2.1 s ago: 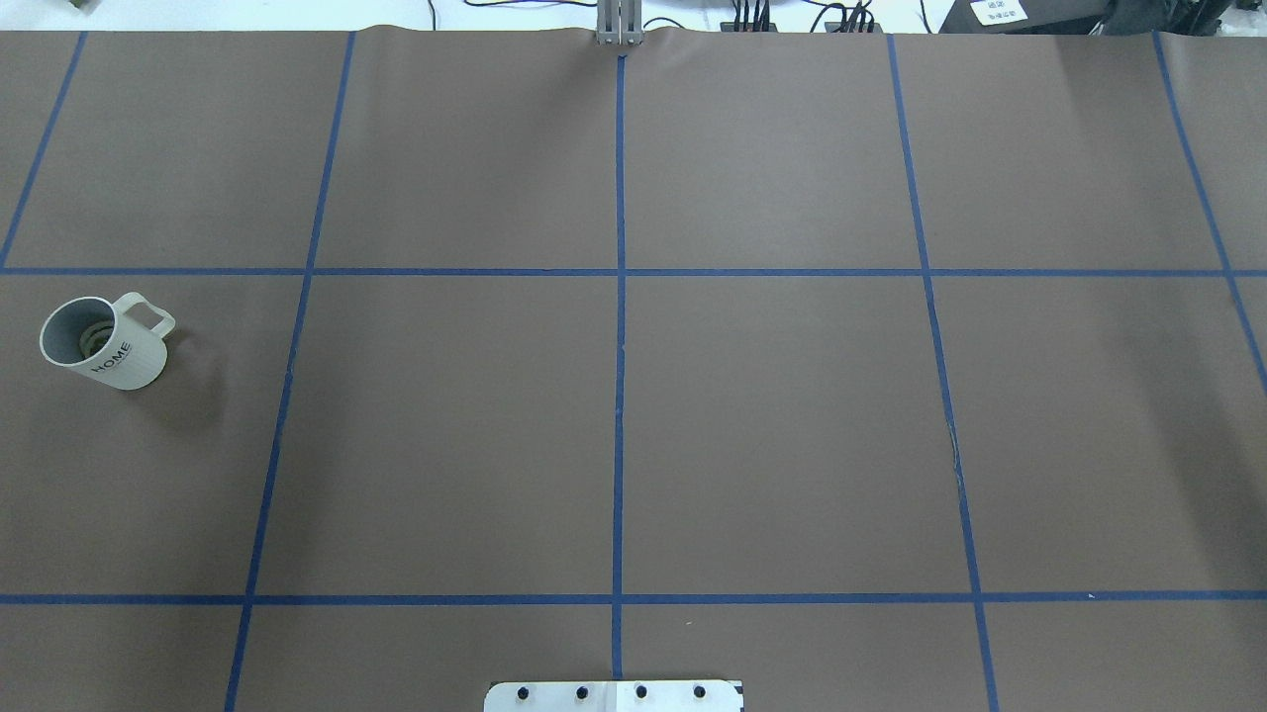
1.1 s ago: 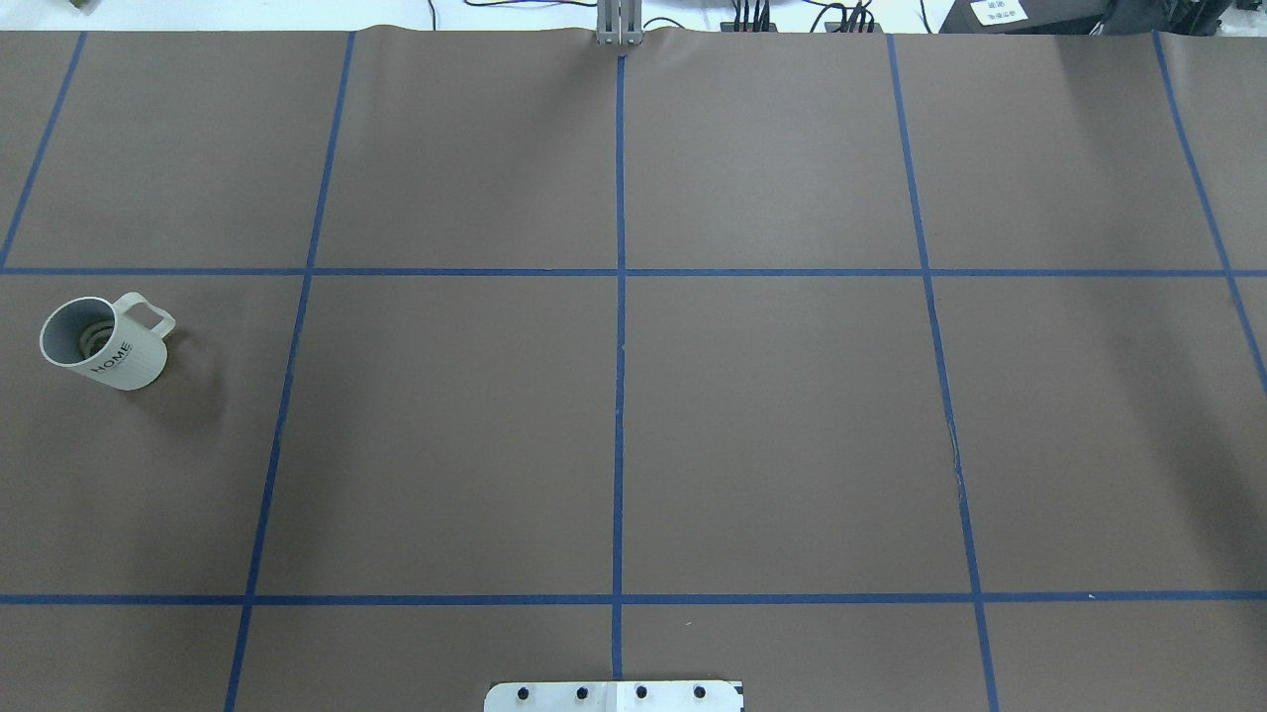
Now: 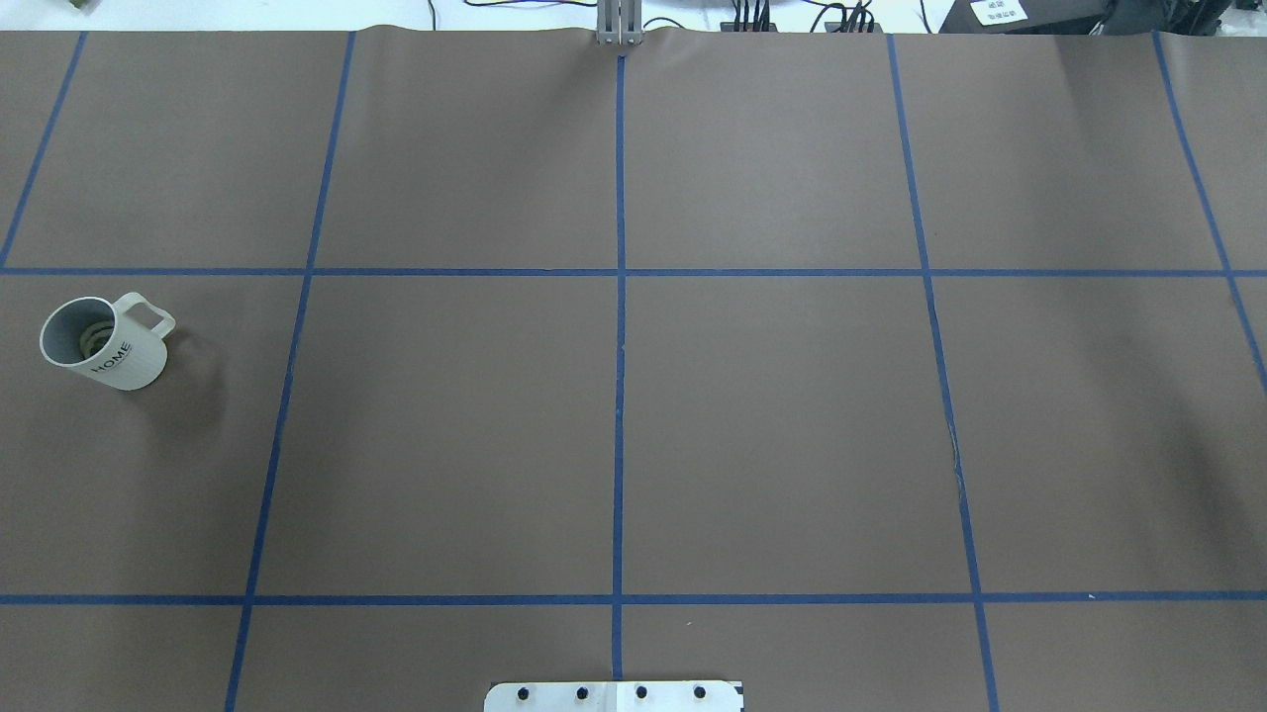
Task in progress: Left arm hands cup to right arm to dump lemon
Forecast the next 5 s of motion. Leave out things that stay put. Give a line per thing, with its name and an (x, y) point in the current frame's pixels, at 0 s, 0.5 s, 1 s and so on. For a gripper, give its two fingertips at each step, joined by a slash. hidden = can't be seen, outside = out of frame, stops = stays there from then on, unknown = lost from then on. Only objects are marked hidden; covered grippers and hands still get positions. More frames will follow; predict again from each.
white HOME mug: (107, 342) (107, 342) (107, 342) (107, 342) (108, 336) (110, 329) (153, 289) (219, 231) (327, 175) (477, 104) (544, 90)
lemon slice: (95, 340) (95, 340) (95, 340) (95, 340) (96, 335) (97, 329) (138, 289) (202, 231) hidden hidden hidden
robot's left gripper: outside outside outside/(46, 298) (4, 312)/(76, 321) (27, 317)/(82, 326) (65, 319)/(67, 319) (88, 302)/(91, 302) (168, 226)/(171, 226) (270, 134)/(272, 133) (422, 109)/(424, 107) (504, 95)/(507, 93)
robot's right gripper: outside (1192, 223)/(1256, 186) (1161, 231)/(1227, 196) (1159, 229)/(1225, 194) (1159, 229)/(1225, 194) (1159, 229)/(1225, 194) (1144, 209)/(1205, 168) (1068, 177)/(1120, 124) (940, 174)/(993, 119) (781, 180)/(843, 126) (716, 190)/(784, 134)

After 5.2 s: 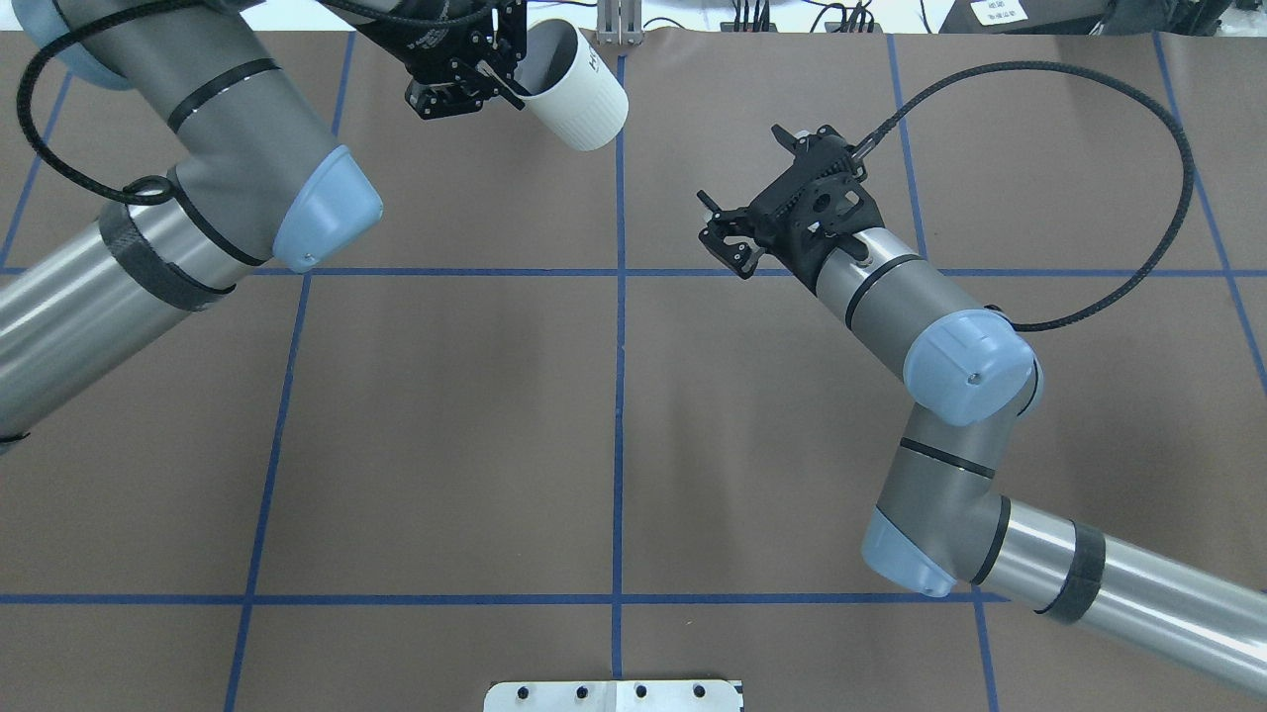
white HOME mug: (572, 85) (604, 111) (632, 141) (657, 170) (669, 185) (675, 193) (679, 199) stops
robot's left gripper: (526, 101)/(528, 98) (566, 138)/(569, 136) (589, 162)/(592, 159) (610, 184)/(612, 181) (615, 194)/(618, 192) (624, 205)/(626, 202) (630, 212)/(632, 210) (636, 221)/(639, 218) (640, 226)/(642, 223) (629, 236)/(656, 212) (576, 229)/(654, 165)
robot's right gripper: (699, 197)/(766, 137) (653, 217)/(721, 156) (645, 226)/(712, 164) (642, 232)/(710, 171) stops

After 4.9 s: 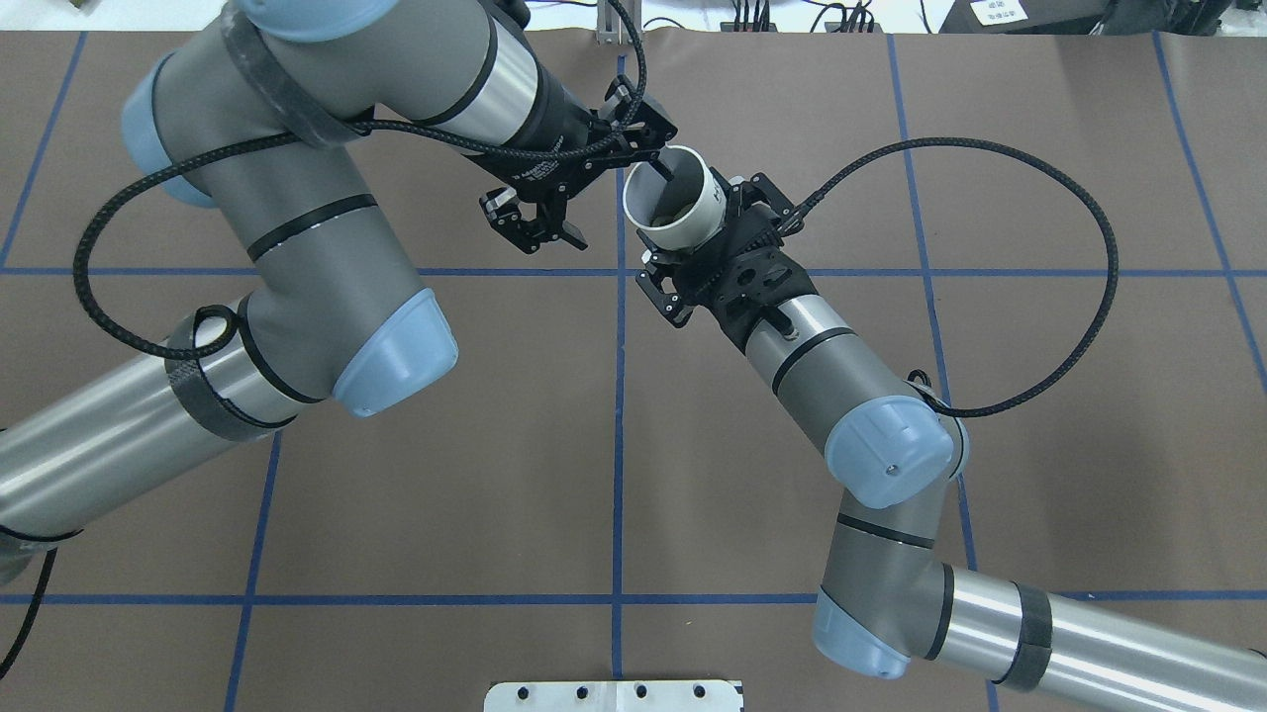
white HOME mug: (677, 204) (750, 169) (824, 135) (940, 151) (1055, 166) (1210, 231) hidden hidden hidden hidden hidden
robot's left gripper: (584, 234)/(662, 170) (436, 201)/(519, 153) (247, 180)/(336, 170) (54, 159)/(141, 175) outside/(11, 179) outside outside/(7, 182) stops
robot's right gripper: (646, 230)/(707, 176) (686, 211)/(754, 163) (776, 163)/(851, 123) (886, 166)/(965, 133) (1025, 190)/(1102, 165) (1200, 251)/(1254, 236) outside outside outside outside outside

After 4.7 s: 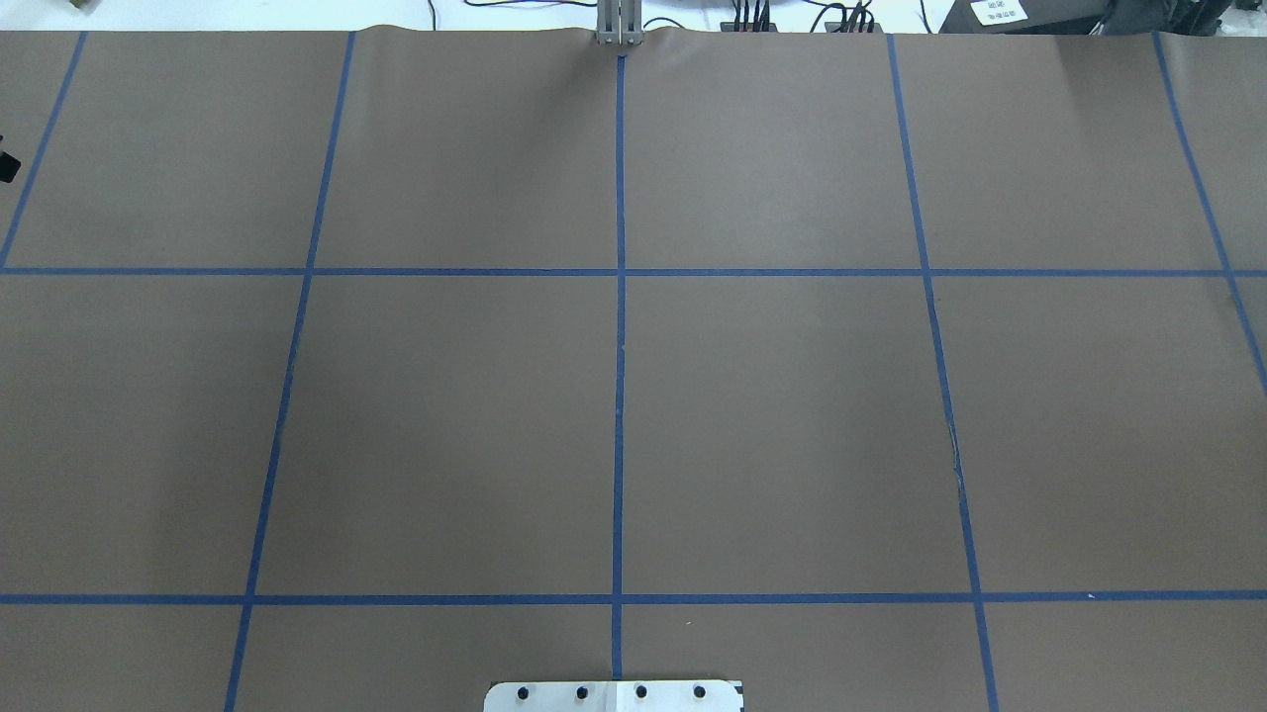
robot's left gripper: outside/(12, 177) outside/(12, 175) outside/(12, 173) outside/(13, 173) outside/(14, 174) outside/(15, 175) outside/(13, 178) outside/(12, 180) outside/(22, 176) outside/(70, 153) (129, 148)/(214, 143)
robot's right gripper: outside outside outside outside outside outside outside outside outside (1188, 197)/(1241, 164) (1094, 146)/(1151, 110)

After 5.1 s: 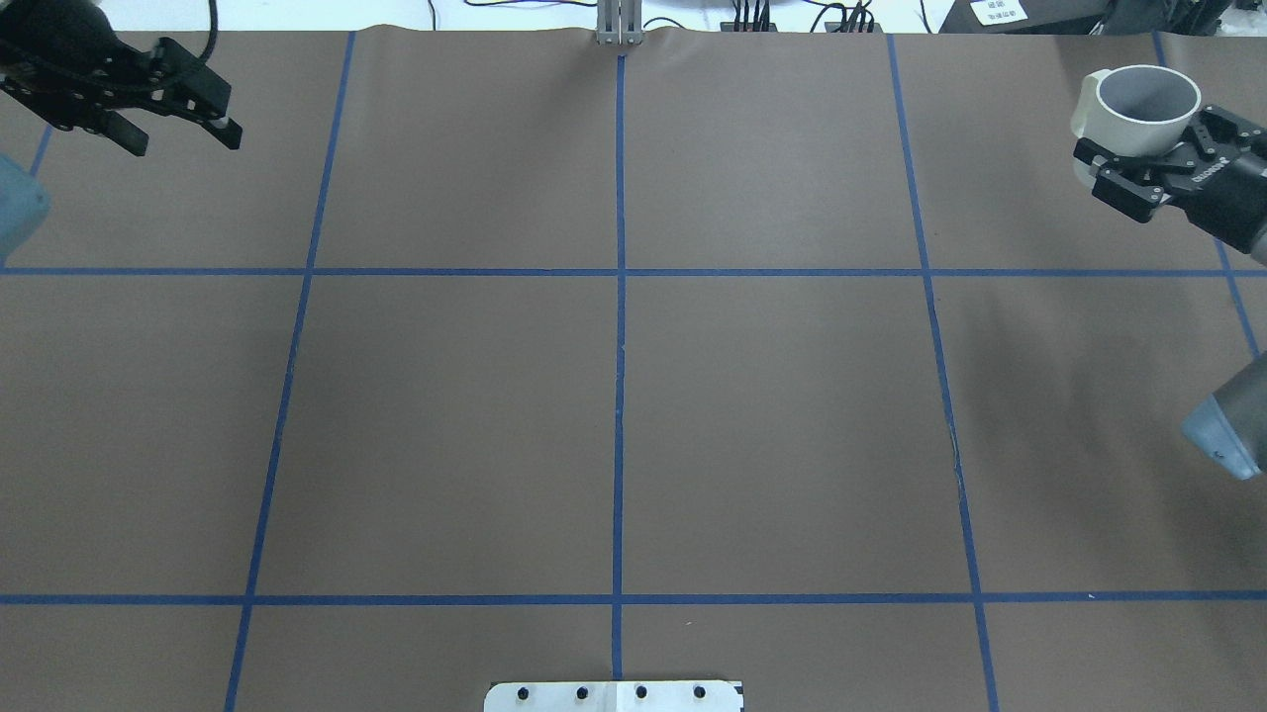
white HOME mug: (1134, 121) (993, 124) (883, 147) (794, 190) (727, 226) (703, 246) (681, 265) stops
robot's left gripper: (154, 150)/(240, 144) (282, 174)/(372, 158) (365, 212)/(456, 190) (436, 234)/(528, 204) (499, 258)/(587, 220) (549, 268)/(637, 224) (578, 270)/(664, 228) (598, 282)/(673, 247) (620, 279)/(660, 260) (623, 278)/(657, 263) (629, 276)/(651, 266)
robot's right gripper: (1074, 143)/(1131, 107) (938, 145)/(998, 114) (832, 168)/(897, 139) (727, 209)/(798, 182) (687, 244)/(760, 216) (663, 274)/(737, 247) (650, 276)/(723, 246) stops

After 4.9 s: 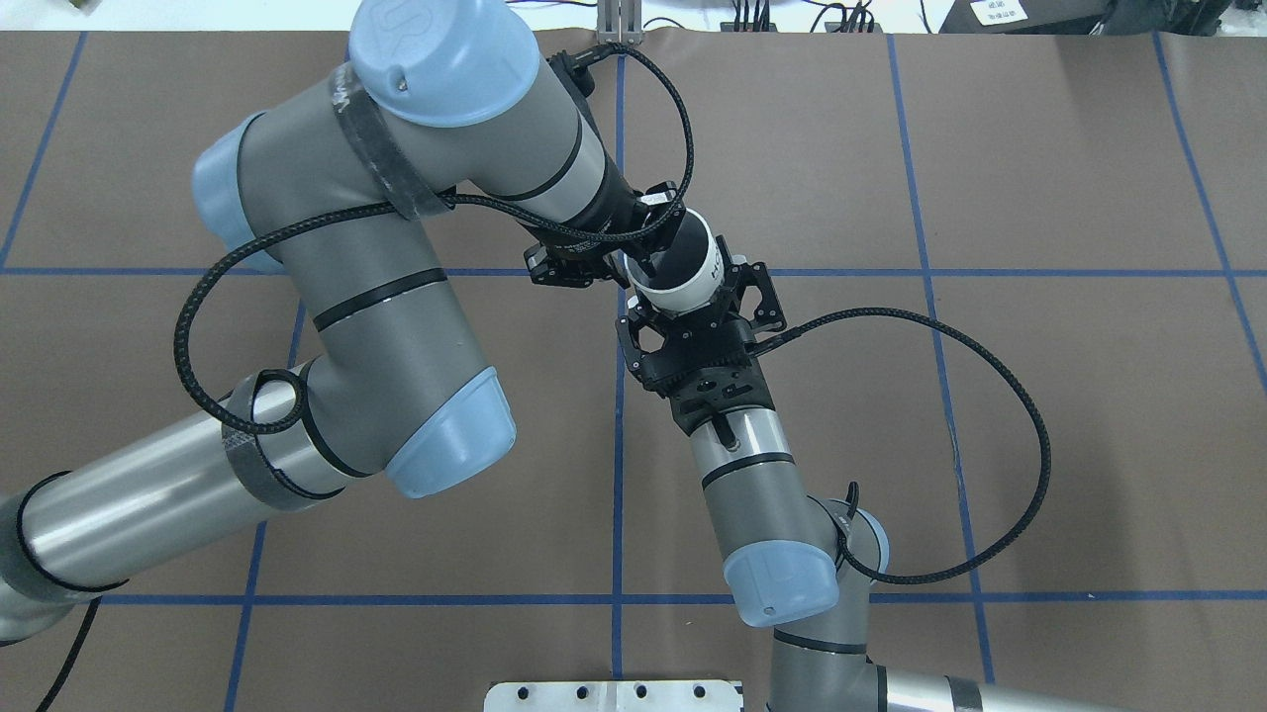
white HOME mug: (677, 263) (681, 263) (680, 260) (678, 255) (668, 239) (645, 209) (614, 187) (583, 183) (545, 187) (503, 205) (409, 234)
robot's left gripper: (628, 277)/(652, 266) (637, 272)/(640, 270) (635, 269)/(638, 267) (630, 255)/(633, 254) (618, 235)/(620, 233) (596, 208)/(599, 207) (566, 182)/(569, 181) (541, 179)/(544, 179) (500, 183)/(503, 182) (461, 201)/(464, 200) (360, 230)/(363, 229)
robot's right gripper: (642, 272)/(716, 242) (649, 277)/(731, 245) (647, 284)/(731, 251) (643, 319)/(728, 285) (664, 364)/(753, 324) (680, 356)/(775, 319) (714, 312)/(813, 281) (751, 227)/(852, 196) (785, 155)/(888, 122) (789, 121)/(892, 85) (786, 116)/(883, 75)

